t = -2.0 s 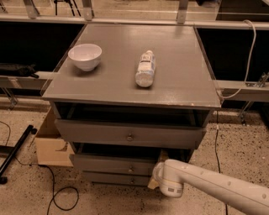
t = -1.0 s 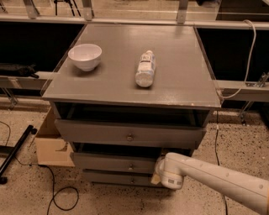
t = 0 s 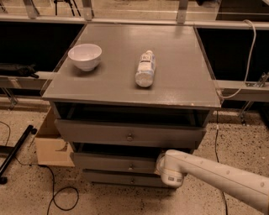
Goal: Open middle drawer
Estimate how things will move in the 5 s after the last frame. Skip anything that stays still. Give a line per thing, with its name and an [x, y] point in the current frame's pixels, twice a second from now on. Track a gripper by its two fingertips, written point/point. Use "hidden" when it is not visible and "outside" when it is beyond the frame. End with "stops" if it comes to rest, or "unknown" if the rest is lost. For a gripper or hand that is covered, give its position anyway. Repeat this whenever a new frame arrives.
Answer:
grey wooden drawer with knob: [129, 158] [129, 158] [129, 160] [129, 161] [129, 163] [129, 164] [129, 165] [128, 165] stops
robot gripper: [163, 152]/[157, 171] [162, 155]/[158, 168] [162, 158]/[158, 170] [162, 160]/[158, 175] [162, 162]/[158, 177] [162, 164]/[158, 179] [161, 166]/[158, 181] [162, 167]/[158, 183] [162, 169]/[158, 185] stops

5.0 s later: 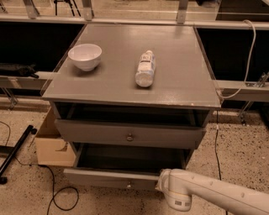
grey wooden drawer with knob: [128, 167] [127, 168] [127, 169] [127, 169] [127, 170] [127, 171] [127, 171] [127, 172] [126, 173] stops
robot gripper: [162, 170]/[158, 187] [162, 173]/[157, 190] [162, 173]/[157, 190] [162, 174]/[157, 191] [162, 176]/[157, 194] [162, 178]/[157, 195] [162, 179]/[157, 197] [162, 180]/[156, 198] [162, 183]/[156, 202] [162, 185]/[156, 204] [162, 187]/[156, 206]

